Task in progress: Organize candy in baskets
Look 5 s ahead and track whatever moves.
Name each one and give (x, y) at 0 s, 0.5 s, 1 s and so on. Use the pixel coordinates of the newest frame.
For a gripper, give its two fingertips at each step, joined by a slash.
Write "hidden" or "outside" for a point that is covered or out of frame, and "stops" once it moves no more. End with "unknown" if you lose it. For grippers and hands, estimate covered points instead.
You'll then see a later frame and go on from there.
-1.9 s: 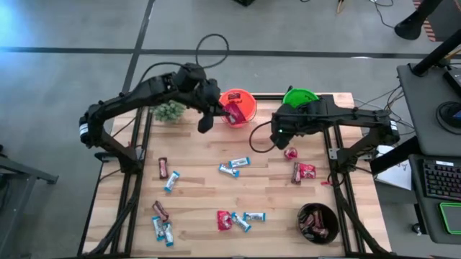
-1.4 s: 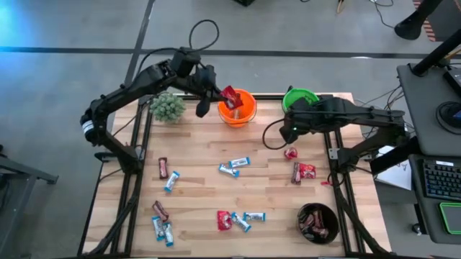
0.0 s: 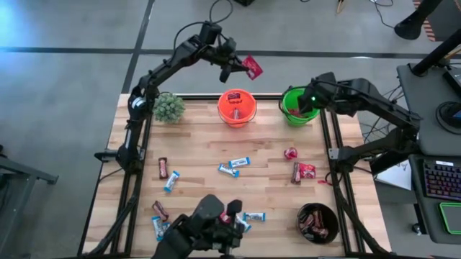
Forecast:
red candy packet: (251, 68) (249, 60) (247, 62) (248, 61) (248, 60) (247, 60) (248, 60) (251, 62) (264, 73) (288, 91) (300, 98)
robot's left gripper: (248, 69)/(248, 69) (246, 62)/(246, 62) (245, 65)/(245, 65) (245, 64)/(245, 64) (245, 63)/(245, 63) (244, 63)/(244, 63) (244, 63)/(244, 63) (245, 62)/(245, 63) stops
robot's right gripper: (314, 95)/(322, 93) (305, 90)/(312, 88) (279, 76)/(285, 73) (268, 68)/(272, 65) (257, 72)/(261, 68) (249, 67)/(253, 63) (247, 64)/(248, 63) (249, 65)/(250, 65) (264, 76)/(264, 76) (290, 95)/(290, 95) (306, 99)/(306, 98)

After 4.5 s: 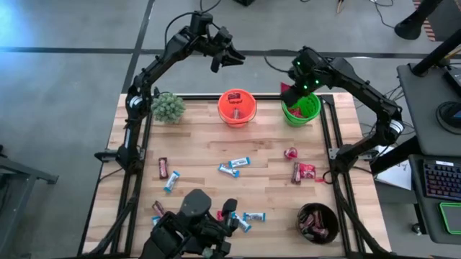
red candy packet: (288, 91) (300, 98) (298, 106) (297, 112) (297, 112) hidden hidden (297, 112) stops
robot's left gripper: (245, 59)/(243, 63) (245, 59)/(243, 63) (243, 57)/(242, 61) (229, 56)/(228, 60) (214, 73)/(213, 77) (203, 71)/(202, 76) (200, 81)/(198, 86) (200, 92)/(198, 98) stops
robot's right gripper: (290, 95)/(290, 95) (306, 99)/(306, 98) (305, 98)/(309, 95) (303, 97)/(307, 94) (296, 107)/(300, 104) (290, 116)/(293, 113) (285, 130)/(290, 125) (290, 149)/(295, 145) (298, 159)/(304, 155) (292, 167)/(298, 165) (292, 174)/(298, 172)

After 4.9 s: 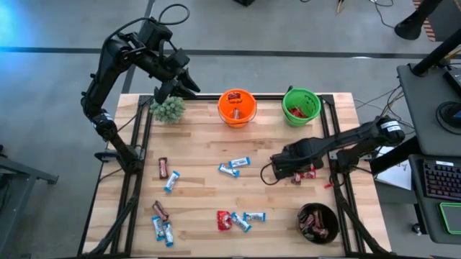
brown candy bar: (297, 173) (297, 173) (297, 173) (295, 174) (294, 174) hidden hidden hidden (309, 191) (314, 199) (320, 210)
robot's right gripper: (291, 173)/(297, 171) (290, 177)/(296, 177) (293, 176)/(299, 176) (292, 177)/(298, 176) (291, 177)/(297, 176) (293, 177)/(294, 177) (290, 178)/(290, 178) (293, 181)/(293, 181) (301, 197)/(302, 197) (324, 218)/(324, 218) (323, 223)/(324, 222)

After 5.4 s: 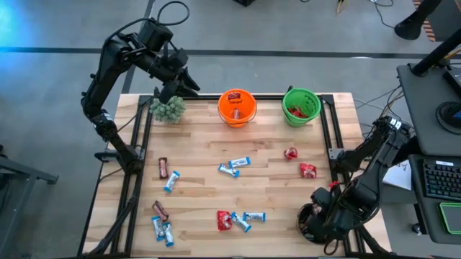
brown candy bar: (318, 212) hidden hidden hidden (312, 219) stops
robot's left gripper: (199, 91)/(198, 96) (199, 91)/(198, 96) (201, 97)/(198, 103) (205, 108)/(202, 118) (207, 122)/(207, 134) (222, 149)/(223, 160) (226, 158)/(227, 170) (229, 165)/(230, 175) (236, 166)/(236, 177) (243, 184)/(243, 197) (248, 198)/(248, 211)
robot's right gripper: (323, 223)/(323, 223) (320, 226)/(326, 221) (320, 217)/(326, 212) (300, 195)/(306, 189) (294, 185)/(299, 179) (292, 179)/(295, 170) (294, 185)/(297, 177) stops

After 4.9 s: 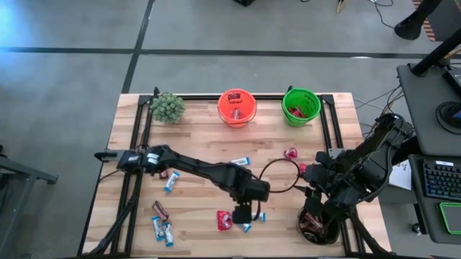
blue and white candy bar: (254, 217) (254, 217) (254, 217) (254, 217) (254, 217) (254, 217) (257, 215) (257, 214) (254, 214) (253, 207) (253, 192)
robot's left gripper: (248, 197)/(248, 209) (253, 202)/(253, 214) (253, 208)/(253, 220) (252, 208)/(252, 220) (252, 209)/(252, 220) (251, 210)/(251, 221) (251, 210)/(252, 218) (252, 215)/(252, 216) (249, 214)/(249, 214) (245, 207)/(245, 207) (246, 191)/(246, 191)
robot's right gripper: (295, 186)/(297, 177) (296, 186)/(298, 177) (296, 187)/(298, 177) (296, 187)/(298, 177) (296, 187)/(298, 177) (297, 187)/(298, 177) (297, 187)/(298, 177) (297, 187)/(298, 177) (297, 186)/(299, 176) (297, 179)/(299, 169) (302, 165)/(304, 155)

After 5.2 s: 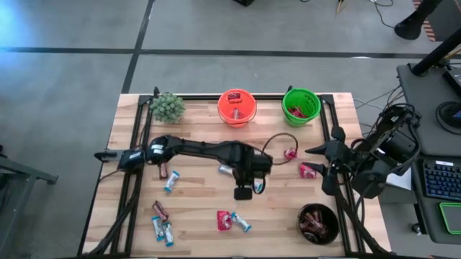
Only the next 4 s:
blue and white candy bar: (253, 186) (248, 163) (240, 133) (231, 110) (222, 94) (219, 90) (225, 83) (228, 85) (232, 90)
robot's left gripper: (247, 182)/(247, 182) (242, 159)/(242, 159) (234, 132)/(234, 132) (224, 105)/(224, 105) (217, 93)/(217, 93) (214, 90)/(214, 90) (220, 83)/(220, 83) (225, 85)/(225, 85) (228, 90)/(228, 90)
robot's right gripper: (303, 162)/(305, 152) (300, 140)/(305, 131) (297, 113)/(304, 106) (283, 98)/(290, 92) (266, 88)/(273, 83) (255, 85)/(260, 80) (253, 76)/(257, 71) (267, 77)/(271, 72) (270, 77)/(274, 71)

